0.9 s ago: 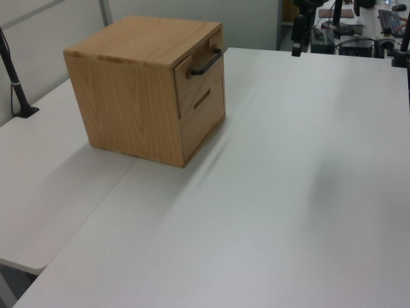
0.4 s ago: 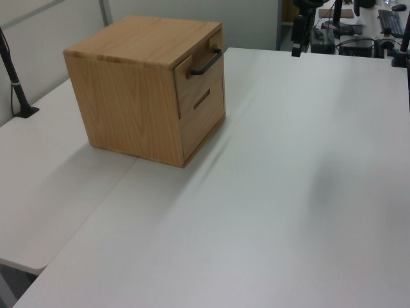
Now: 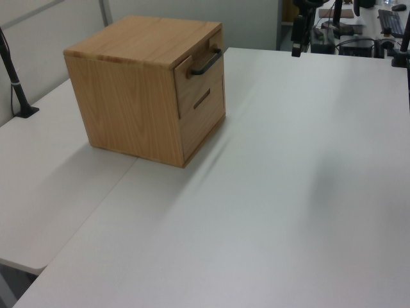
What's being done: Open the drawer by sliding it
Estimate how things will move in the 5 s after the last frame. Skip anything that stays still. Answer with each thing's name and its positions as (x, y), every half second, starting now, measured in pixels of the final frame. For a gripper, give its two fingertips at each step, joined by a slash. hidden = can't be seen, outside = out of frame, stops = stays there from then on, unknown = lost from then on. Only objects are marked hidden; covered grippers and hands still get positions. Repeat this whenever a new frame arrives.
wooden drawer with black handle: (163, 68) (163, 68) (163, 68) (163, 68) (163, 68) (163, 68) (163, 68) (163, 68) (163, 68) (172, 69) (189, 72)
gripper: (303, 45)/(296, 57) (303, 45)/(296, 57) (303, 46)/(296, 57) (298, 45)/(279, 52) (265, 49)/(244, 42) (239, 61)/(224, 52) (231, 60)/(218, 50) (224, 66)/(211, 57) (217, 62)/(212, 59) (227, 63)/(222, 61) (246, 66)/(241, 64)

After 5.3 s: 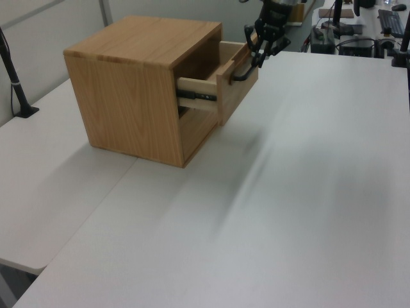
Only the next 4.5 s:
wooden drawer with black handle: (199, 73) (211, 75) (223, 76) (230, 78) stops
gripper: (258, 67)/(252, 66) (271, 69)/(266, 67) (283, 70)/(278, 69) (292, 69)/(286, 69) (307, 57)/(277, 55) (308, 44)/(280, 43) (312, 37)/(298, 48) (307, 39)/(295, 51) (306, 39)/(294, 51) (309, 37)/(300, 51)

